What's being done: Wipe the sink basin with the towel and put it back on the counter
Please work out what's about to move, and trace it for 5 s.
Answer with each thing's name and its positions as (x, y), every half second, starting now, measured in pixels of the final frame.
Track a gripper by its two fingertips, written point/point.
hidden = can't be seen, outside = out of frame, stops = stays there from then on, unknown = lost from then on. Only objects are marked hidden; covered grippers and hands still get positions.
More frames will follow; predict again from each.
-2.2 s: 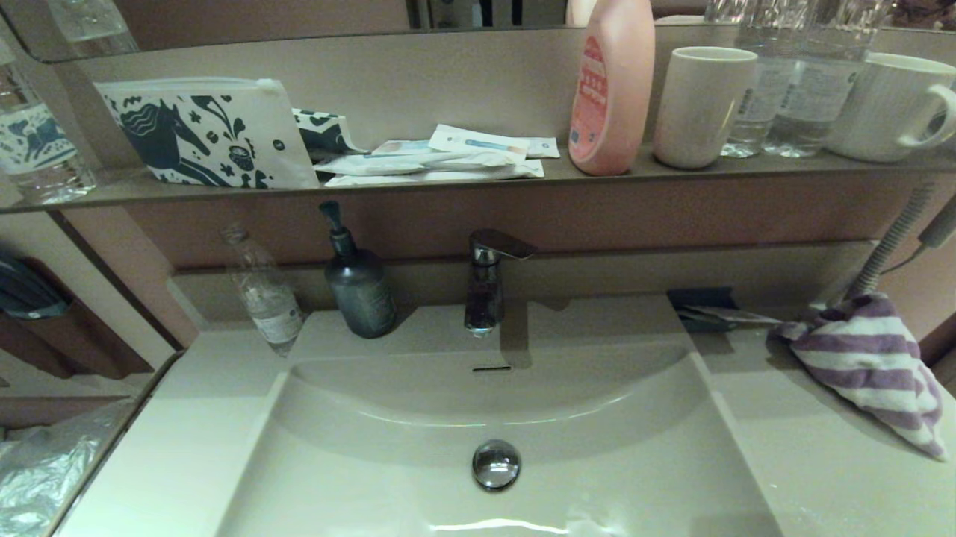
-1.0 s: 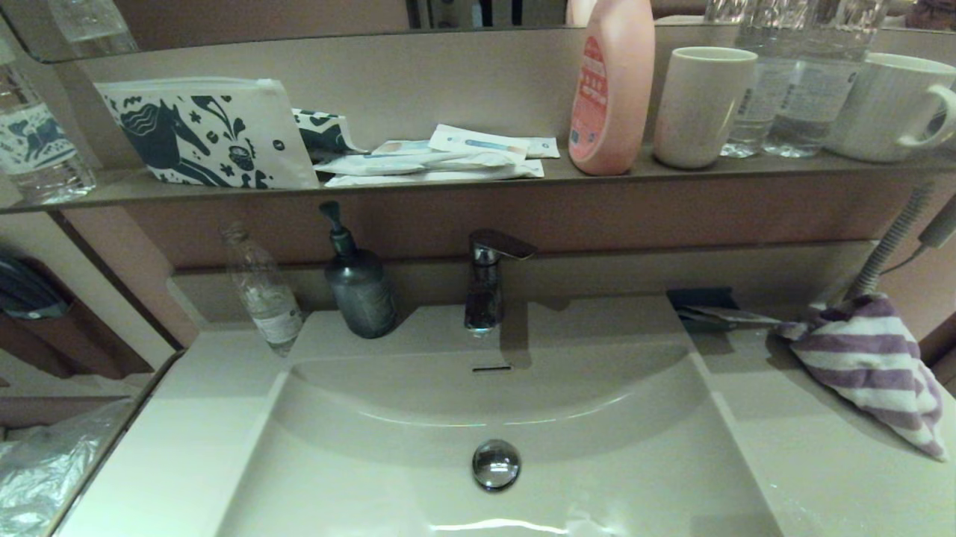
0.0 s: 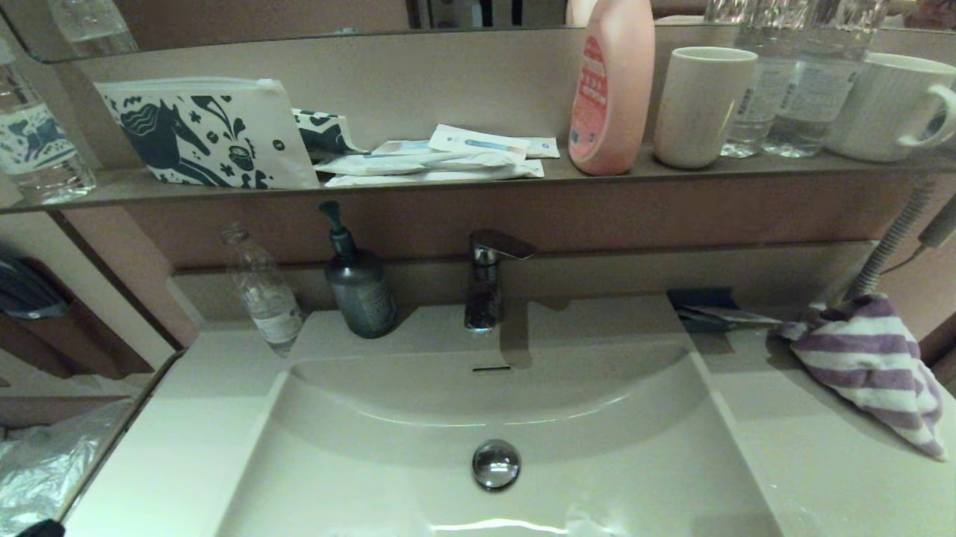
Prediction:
robot's left gripper: (54, 534)/(56, 535) (178, 401)/(180, 401) (318, 317)/(319, 317) (420, 291)/(421, 291) (489, 291)/(491, 291) (519, 284)/(521, 284) (529, 268)/(530, 268) (532, 252)/(534, 253) (528, 232)/(530, 232) (522, 249)/(524, 249) (518, 227)/(520, 228)

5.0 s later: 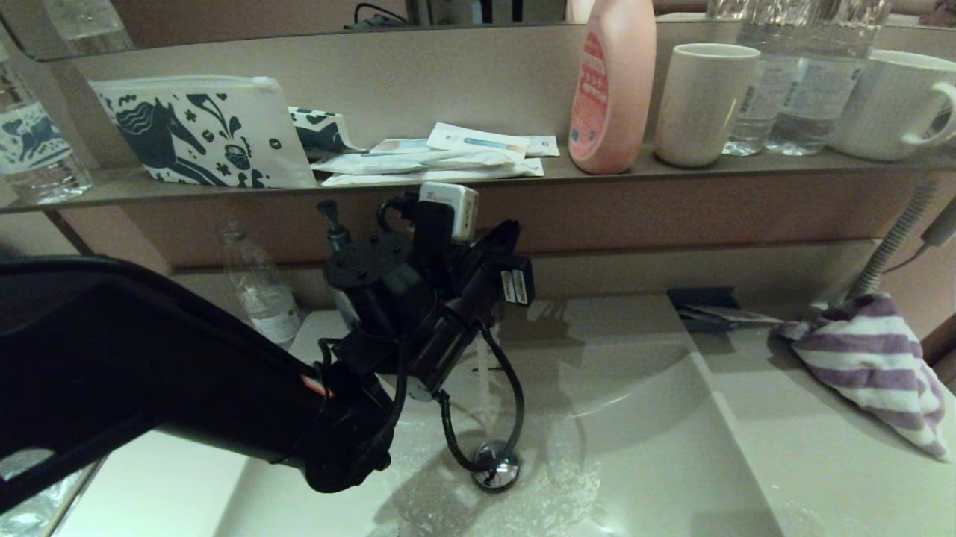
robot's left gripper: (518, 227)/(520, 228) (511, 211)/(512, 211) (511, 230)/(513, 230) (525, 256)/(526, 257) (524, 251)/(525, 252) (529, 232)/(531, 232) (533, 249)/(535, 250) (524, 256)/(525, 257) (469, 268)/(470, 268) (388, 302)/(389, 302) (263, 311)/(265, 311)

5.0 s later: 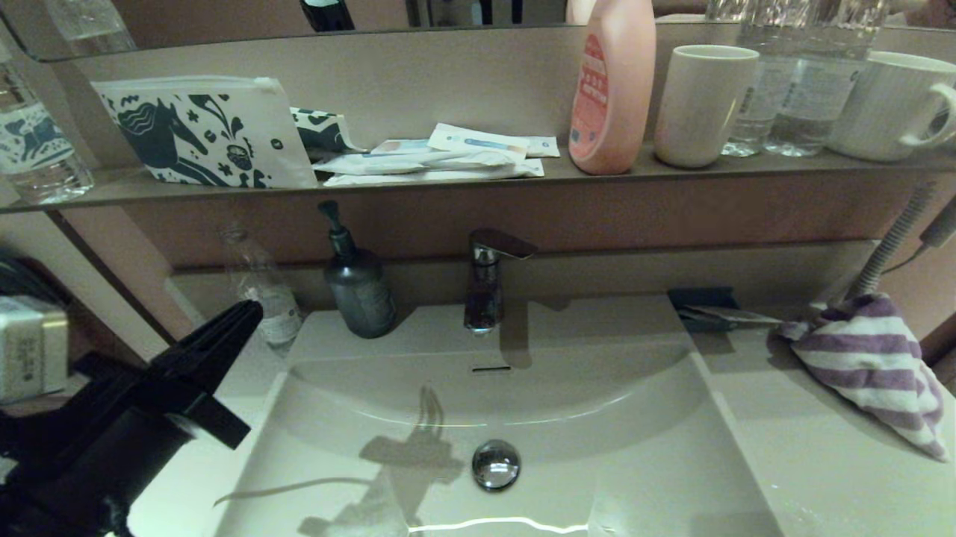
robot's left gripper: (263, 311)/(265, 311) (59, 321)/(61, 321) outside outside outside stops
robot's right gripper: outside outside outside outside outside outside outside outside outside (955, 372)/outside outside

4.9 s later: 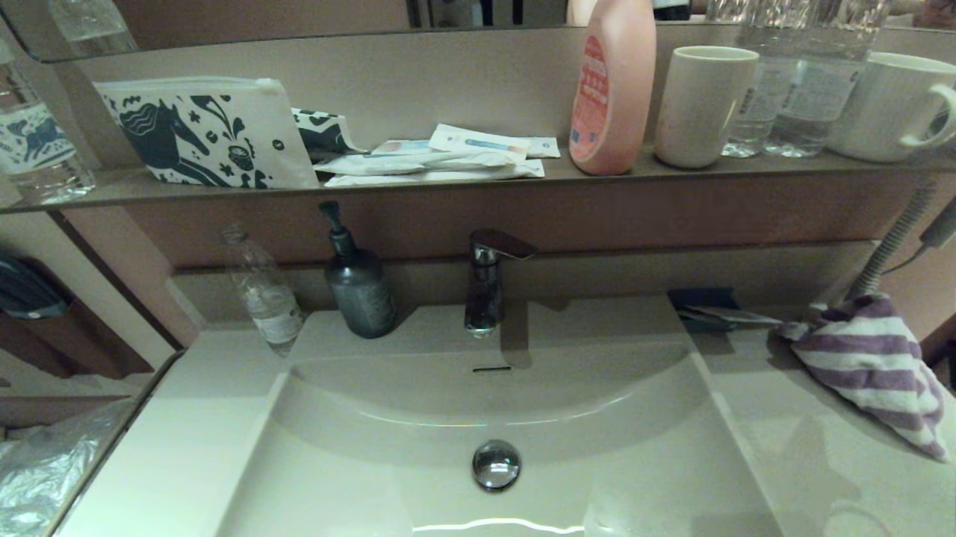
purple and white striped towel: (871, 365) (871, 365) (868, 364) (865, 363) (861, 361) (874, 355) (885, 352) (872, 335) (835, 320) (746, 338) (645, 409)
robot's right gripper: (952, 334)/(954, 334) (931, 349)/outside (883, 355)/outside (848, 352)/(926, 348) (819, 345)/(892, 336) (843, 345)/(875, 342) (896, 331)/(898, 331) (944, 288)/(947, 288) (906, 240)/(909, 240) (779, 267)/(781, 268) (610, 334)/(613, 334)

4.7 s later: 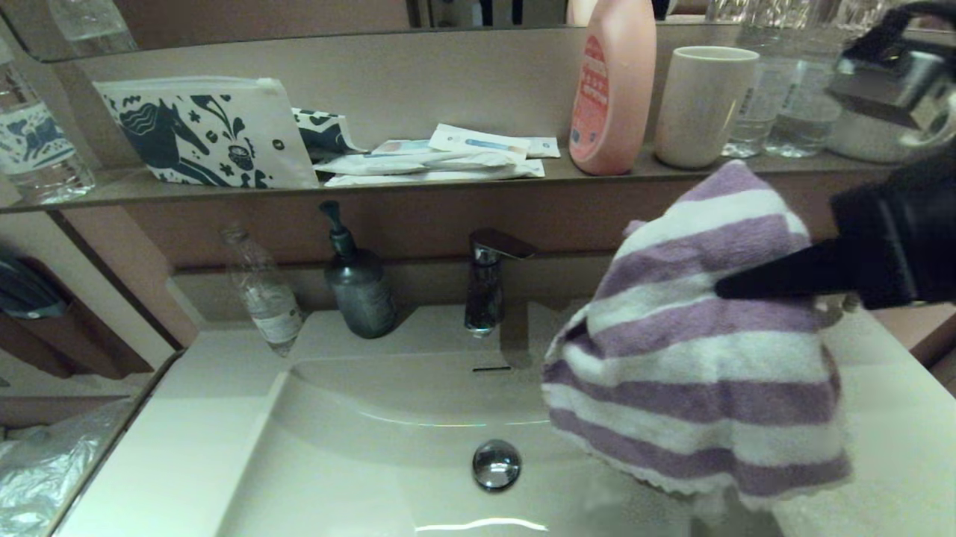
purple and white striped towel: (705, 351) (624, 436) (660, 480) (639, 505) (602, 514) (561, 520) (487, 527) (418, 521) (373, 504) (364, 479) (389, 463)
robot's right gripper: (707, 278)/(710, 278) (616, 374)/(619, 374) (658, 460)/(661, 459) (645, 511)/(648, 510) (621, 528)/(624, 527) outside (480, 534)/(483, 533) (412, 535)/(415, 535) (356, 494)/(358, 493) (383, 447)/(385, 446) (430, 431)/(432, 431)

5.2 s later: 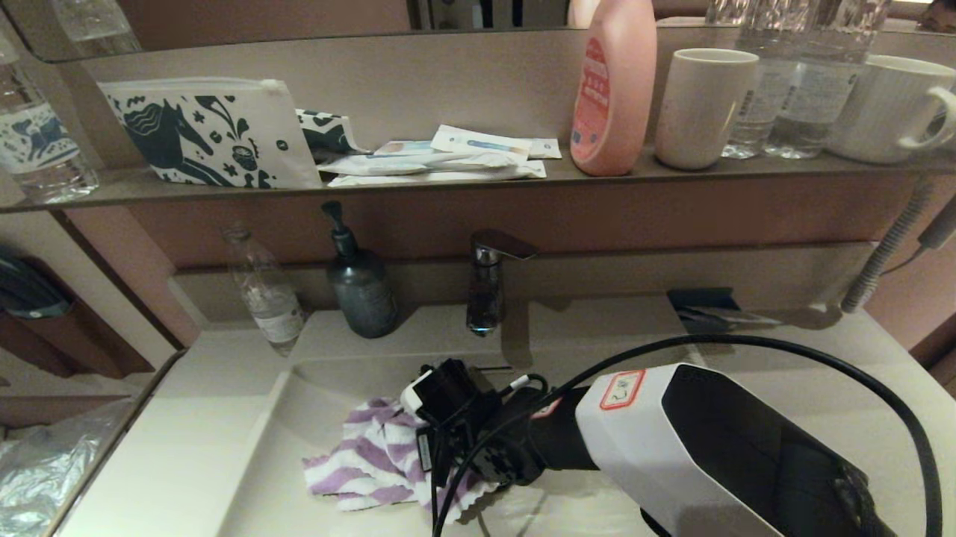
purple and white striped towel: (400, 459) (438, 455) (494, 439) (548, 443) (561, 462) (547, 471) (506, 476) (449, 490) (402, 479) (440, 470) (490, 461)
robot's right gripper: (447, 432)/(449, 432) (495, 437)/(497, 437) (559, 441)/(561, 441) (617, 465)/(619, 465) outside outside outside (439, 531)/(441, 530) (394, 474)/(397, 473) (449, 436)/(452, 436) (520, 435)/(522, 435)

